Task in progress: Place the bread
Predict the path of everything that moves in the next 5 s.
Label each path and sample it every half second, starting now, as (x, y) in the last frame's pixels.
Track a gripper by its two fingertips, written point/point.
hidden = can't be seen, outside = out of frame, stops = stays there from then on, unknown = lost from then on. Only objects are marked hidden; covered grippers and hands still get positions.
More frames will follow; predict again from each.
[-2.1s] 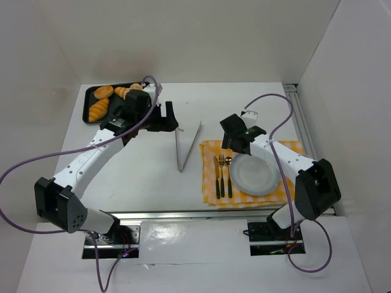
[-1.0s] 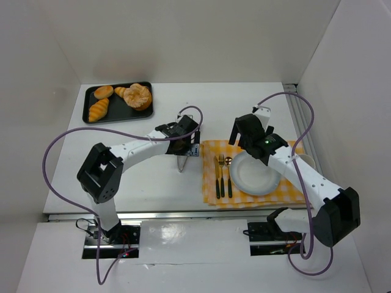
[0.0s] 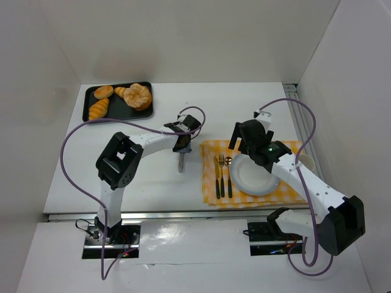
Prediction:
metal tongs: (184, 146) (142, 126) (102, 105) (101, 102) (98, 103) (98, 104) (97, 103) (99, 99) (182, 138) (227, 160) (235, 170)
large striped croissant: (98, 110) (98, 110) hidden (98, 110) (98, 110) hidden (97, 104) (102, 84) (207, 123) (256, 151) (260, 167)
robot's left gripper: (180, 151)/(185, 151) (141, 129)/(145, 129) (101, 110)/(109, 107) (100, 115)/(106, 113) (94, 118)/(105, 114) (94, 120)/(106, 115) (99, 117)/(101, 117) (98, 103)/(100, 102) (185, 146)/(187, 146) (229, 166)/(231, 168) (227, 172)/(236, 178)
robot's right gripper: (234, 142)/(255, 147) (231, 132)/(252, 136) (224, 130)/(245, 134) (222, 131)/(243, 135) (220, 133)/(241, 136) (220, 134)/(240, 137) (219, 134)/(239, 137) (221, 131)/(242, 135) (255, 108)/(278, 118) (277, 108)/(300, 122) (274, 110)/(297, 123)

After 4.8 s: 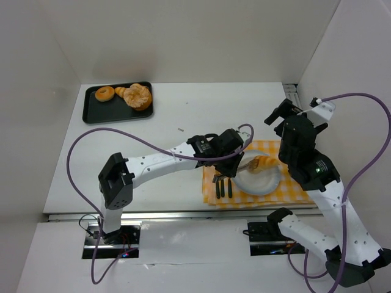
metal tongs: (236, 170) (235, 169) (197, 147) (129, 112) (102, 109) (100, 104) (101, 102) (101, 101) (101, 102) (125, 99) (167, 114)
ring-shaped bagel: (105, 93) (105, 93) (105, 93) hidden (105, 93) (105, 93) (105, 93) (105, 93) (105, 93) (136, 84) (189, 97)
robot's left gripper: (232, 174)/(235, 175) (227, 170)/(236, 176) (195, 151)/(204, 155) (124, 115)/(133, 113) (94, 117)/(101, 110) (100, 114)/(105, 105) (101, 110)/(105, 101) (102, 108)/(105, 99) (105, 106)/(106, 103) (96, 99)/(98, 96) (173, 117)/(176, 116)
robot's right gripper: (277, 109)/(299, 123) (272, 112)/(295, 124) (271, 111)/(294, 123) (261, 111)/(284, 122) (254, 111)/(277, 120) (251, 111)/(274, 119) (247, 111)/(269, 119) (246, 112)/(268, 120) (246, 111)/(268, 120) (248, 110)/(270, 119) (259, 110)/(281, 120)

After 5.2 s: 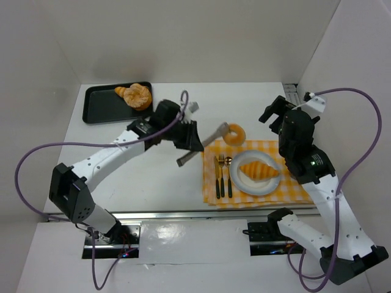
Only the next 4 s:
metal tongs: (203, 145) (220, 171) (218, 171) (216, 168) (204, 157) (134, 142) (114, 146) (124, 159) (124, 159)
ring-shaped bagel: (234, 135) (248, 165) (245, 166) stops
robot's left gripper: (200, 148)/(203, 148) (216, 176)/(219, 177) (211, 175)/(220, 180) (207, 174)/(218, 179) (195, 157)/(207, 161) (130, 149)/(143, 145) (111, 157)/(121, 148) (112, 160)/(127, 147) (150, 136)/(169, 132)
robot's right gripper: (268, 107)/(291, 119) (276, 106)/(299, 119) (273, 107)/(296, 119) (270, 107)/(293, 119) (268, 108)/(291, 119) (266, 112)/(289, 123) (264, 115)/(287, 126) (263, 115)/(285, 125) (257, 118)/(279, 128)

